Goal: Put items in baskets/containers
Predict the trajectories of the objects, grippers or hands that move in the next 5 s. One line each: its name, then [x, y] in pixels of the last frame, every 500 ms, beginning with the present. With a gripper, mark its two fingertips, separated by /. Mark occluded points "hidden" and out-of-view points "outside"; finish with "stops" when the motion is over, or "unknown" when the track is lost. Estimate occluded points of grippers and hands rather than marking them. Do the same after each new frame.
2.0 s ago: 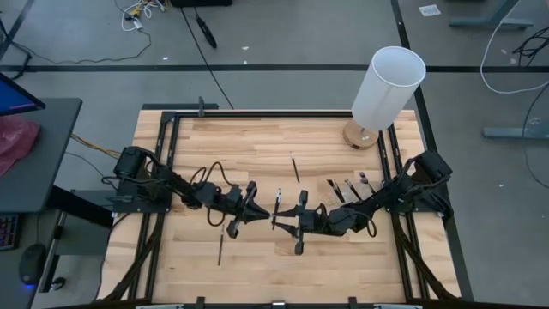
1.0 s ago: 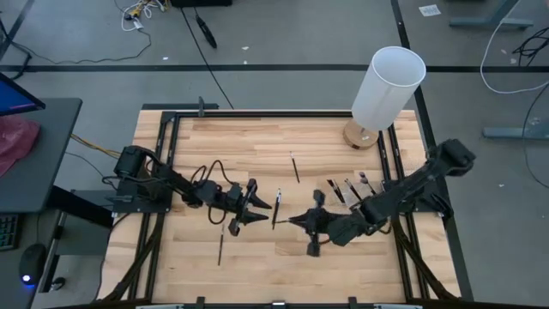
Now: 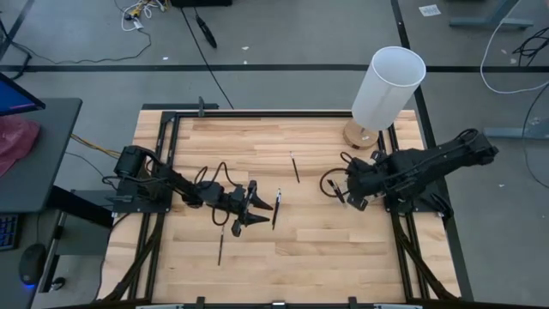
robot's left gripper: [274, 209]/[271, 219] [274, 209]/[271, 219] [274, 209]/[271, 219] [274, 208]/[271, 218] [274, 207]/[271, 217] [274, 207]/[271, 217] [270, 206]/[268, 216] [249, 186]/[250, 194] stops
robot's right gripper: [355, 181]/[355, 181] [353, 190]/[353, 189] [352, 189]/[356, 183] [349, 222]/[352, 217] [341, 216]/[341, 215] [335, 202]/[335, 201] [282, 209]/[283, 207] [277, 162]/[285, 156] [286, 161]/[293, 157] [284, 159]/[290, 155] [283, 165]/[288, 161]

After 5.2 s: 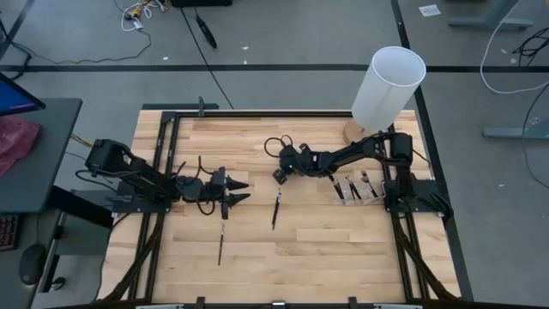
fine-tipped black paintbrush: hidden [282, 178] [277, 188] [267, 206] [265, 211] stops
robot's left gripper: [250, 186]/[251, 195] [250, 186]/[251, 195] [250, 193]/[250, 203] [252, 202]/[250, 213] [258, 211]/[256, 219] [256, 212]/[254, 217] [256, 212]/[255, 216] [253, 211]/[252, 215] [254, 207]/[252, 214] stops
robot's right gripper: [284, 165]/[286, 163] [276, 172]/[276, 171] [260, 180]/[260, 179] [255, 208]/[255, 208] [255, 211]/[255, 210] [255, 211]/[255, 210] [256, 211]/[256, 210] [255, 210]/[255, 210] [255, 211]/[255, 210] [255, 211]/[255, 210] [258, 210]/[257, 207]

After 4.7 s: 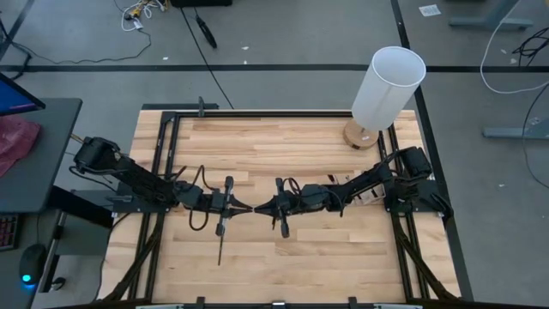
fine-tipped black paintbrush: [263, 211] [263, 212] [263, 204] [265, 203] [277, 202] [304, 195] [334, 188] [344, 185] [341, 187] stops
robot's left gripper: [253, 210]/[253, 210] [253, 209]/[253, 209] [255, 200]/[255, 201] [255, 200]/[255, 201] [255, 195]/[255, 201] [254, 192]/[255, 205] stops
robot's right gripper: [255, 211]/[255, 211] [266, 207]/[266, 198] [264, 206]/[265, 195] [258, 204]/[259, 199] [262, 200]/[262, 199] [303, 195]/[304, 194] [337, 180]/[338, 179] [338, 180]/[338, 179] [335, 184]/[337, 181] [330, 188]/[334, 181] [312, 199]/[316, 192]

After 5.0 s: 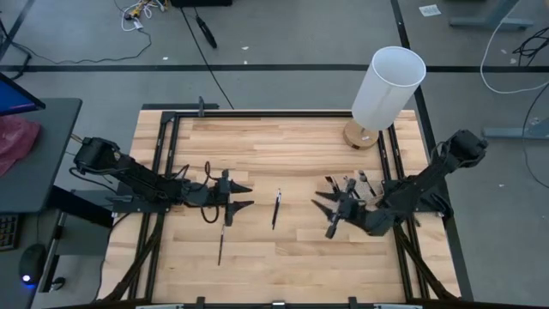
pale-tipped black paintbrush: [221, 244] [221, 244] [221, 244] [210, 241] [208, 237] [207, 232] [210, 227] [222, 218] [237, 207] [259, 210] [267, 211]
robot's left gripper: [253, 191]/[254, 202] [230, 222]/[232, 232] [219, 227]/[224, 236] [213, 226]/[217, 232] [215, 221]/[219, 226] [216, 219]/[217, 220] [219, 218]/[219, 218] [237, 206]/[238, 206] [252, 204]/[252, 205] [273, 214]/[273, 215] [282, 212]/[281, 213]
robot's right gripper: [312, 199]/[316, 192] [301, 203]/[305, 196] [300, 196]/[304, 190] [300, 196]/[304, 190] [298, 201]/[302, 195] [298, 202]/[301, 196] [298, 202]/[301, 195] [297, 202]/[300, 195] [296, 206]/[299, 200] [292, 217]/[294, 210] [282, 221]/[286, 211]

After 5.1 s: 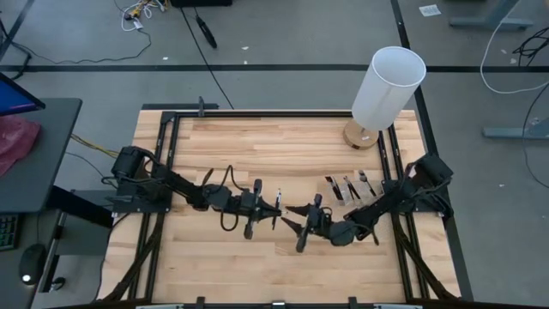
pale-tipped black paintbrush: [268, 211] [268, 211] [269, 212] [274, 215] [285, 217] [297, 216] hidden hidden hidden hidden hidden
robot's left gripper: [281, 213]/[281, 214] [281, 214]/[281, 215] [281, 213]/[281, 214] [281, 212]/[281, 215] [282, 206]/[279, 222] stops
robot's right gripper: [281, 218]/[285, 209] [283, 217]/[286, 209] [281, 215]/[282, 213] [281, 215]/[281, 215] [284, 219]/[284, 219] [316, 212]/[316, 212] [358, 189]/[358, 189] [362, 184]/[362, 184] [356, 184]/[356, 184] [350, 184]/[352, 182] [348, 181]/[351, 178]

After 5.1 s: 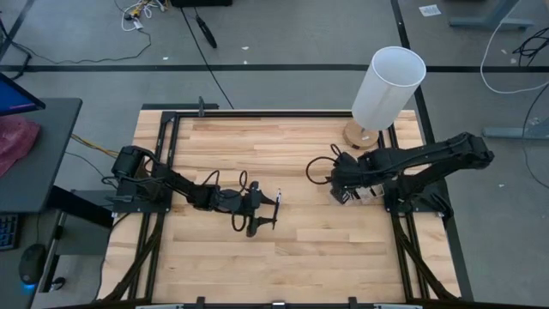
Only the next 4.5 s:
dark pen with silver clip: [276, 209] [276, 209] [276, 209] [276, 209] [276, 209] [275, 209] [259, 204] hidden hidden hidden
robot's left gripper: [277, 205]/[277, 220] [268, 190]/[274, 202] [268, 183]/[274, 195] [272, 186]/[278, 197] [275, 188]/[281, 197] [273, 190]/[279, 198] [257, 183]/[262, 193] [231, 177]/[238, 184] [211, 177]/[220, 182] [196, 190]/[205, 195]
robot's right gripper: [343, 181]/[347, 177] [299, 219]/[300, 214] [286, 234]/[287, 231] [284, 216]/[285, 212] stops

